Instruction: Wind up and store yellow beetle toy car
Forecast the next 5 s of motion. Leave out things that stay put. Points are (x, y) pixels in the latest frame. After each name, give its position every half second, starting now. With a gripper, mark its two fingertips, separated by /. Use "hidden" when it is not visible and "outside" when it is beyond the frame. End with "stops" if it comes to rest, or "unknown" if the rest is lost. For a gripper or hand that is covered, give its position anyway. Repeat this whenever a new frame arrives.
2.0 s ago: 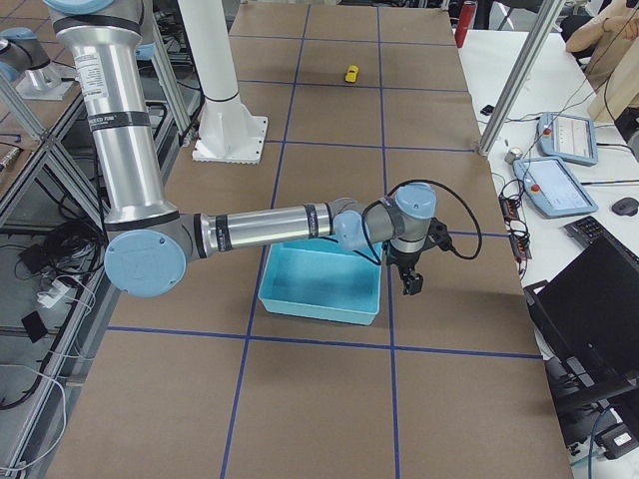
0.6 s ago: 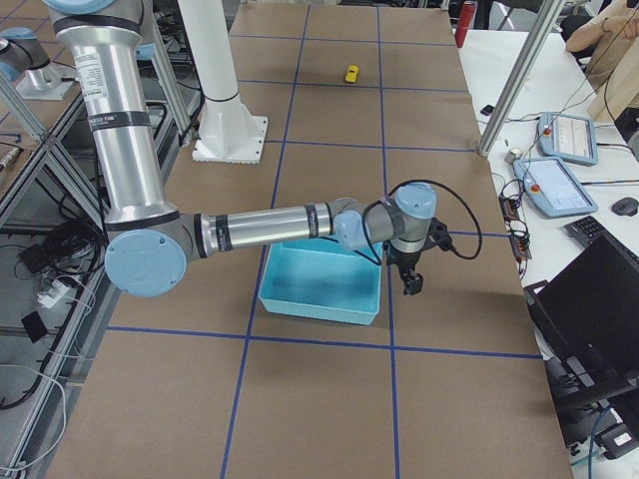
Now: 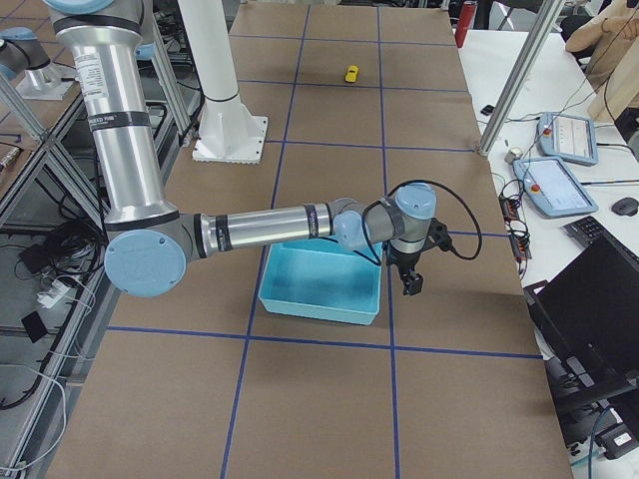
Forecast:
robot's left gripper: outside outside outside outside/(352, 1) (363, 15)/(349, 20) (354, 39)/(336, 42) (351, 54)/(332, 54) (356, 64)/(337, 63) (358, 68)/(339, 66) (359, 70)/(341, 69) (361, 73)/(343, 72)

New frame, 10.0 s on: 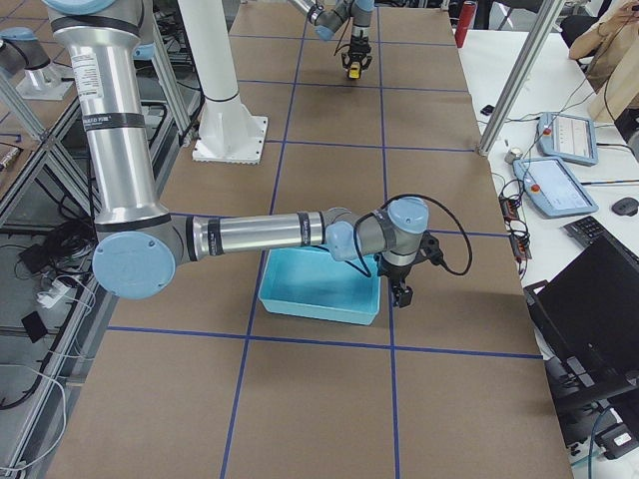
yellow beetle toy car: (354, 70) (354, 70) (354, 69) (354, 67) (354, 65) (355, 64) (355, 62) (355, 59) (355, 57) stops
robot's left gripper: (359, 78)/(349, 77) (359, 78)/(349, 77) (359, 78)/(349, 77) (358, 76)/(348, 75) (358, 73)/(348, 72) (359, 72)/(349, 71) (361, 67)/(351, 67) (360, 65)/(351, 64) stops

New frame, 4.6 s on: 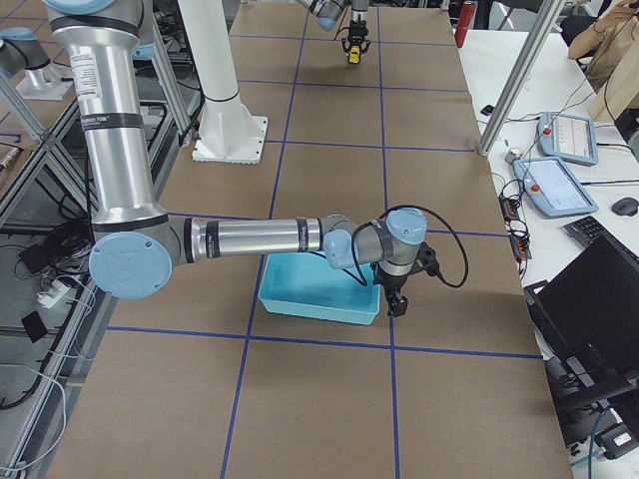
yellow beetle toy car: (354, 55) (354, 53) (353, 52) (352, 57) (350, 70) (347, 96) (344, 115) (343, 121) (343, 121) (343, 121) hidden
robot's left gripper: (359, 62)/(349, 62) (359, 61)/(349, 60) (358, 59)/(348, 58) (358, 58)/(348, 57) (362, 55)/(345, 54) (362, 55)/(345, 54) (365, 56)/(348, 55) (367, 55)/(350, 55) (369, 53)/(353, 55) (375, 39)/(363, 44) (375, 19)/(368, 25)
robot's right gripper: (376, 286)/(390, 314) (375, 288)/(389, 316) (375, 289)/(388, 317) (375, 289)/(388, 317) (375, 289)/(388, 317) (375, 289)/(388, 317) (375, 289)/(388, 317) (376, 286)/(390, 315) (381, 267)/(398, 293) (393, 228)/(413, 249) (387, 200)/(410, 214)

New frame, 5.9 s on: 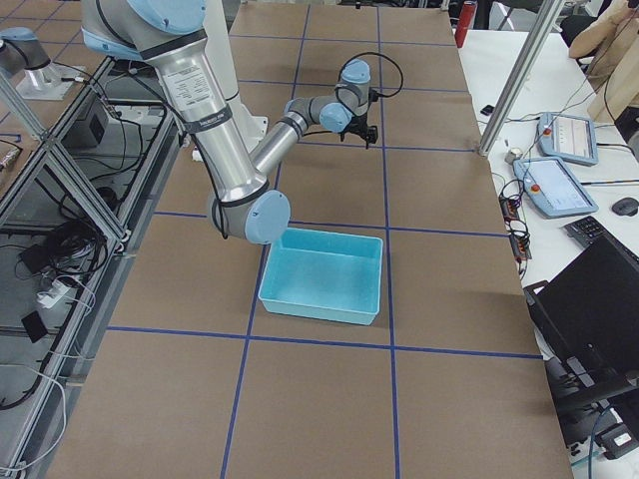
yellow beetle toy car: hidden (343, 121) (343, 121) (343, 121) (343, 120) (341, 119) (340, 117) (345, 135) (351, 155) (347, 192) (322, 256)
robot's right gripper: (344, 140)/(367, 147) (335, 118)/(357, 122) (331, 109)/(351, 113) (332, 116)/(352, 118) (332, 114)/(352, 116) (333, 118)/(351, 119) (337, 115)/(347, 115) (341, 115)/(352, 117) (350, 137)/(361, 140) (339, 196)/(353, 200) (307, 257)/(322, 261)

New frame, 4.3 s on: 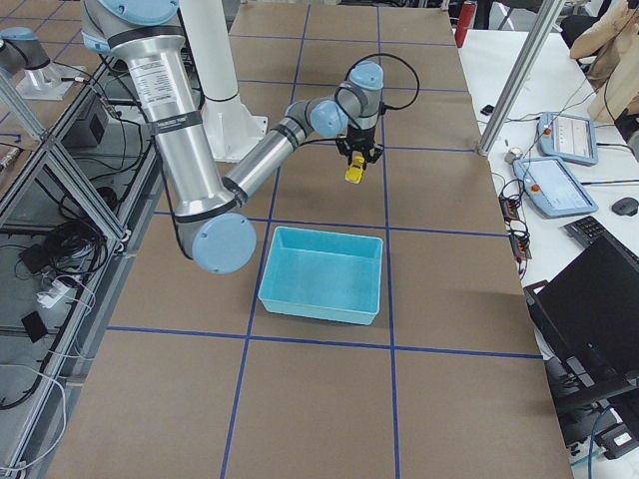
yellow beetle toy car: (355, 169) (331, 233) (316, 276) (321, 274) (323, 276) (323, 280) stops
robot's right gripper: (350, 168)/(363, 172) (312, 242)/(327, 246) (310, 273)/(325, 277) (317, 264)/(331, 268) (316, 269)/(330, 274) (315, 268)/(330, 273) (314, 251)/(342, 259) (331, 259)/(360, 274) (342, 283)/(364, 311) (363, 295)/(366, 329) (372, 299)/(364, 331)

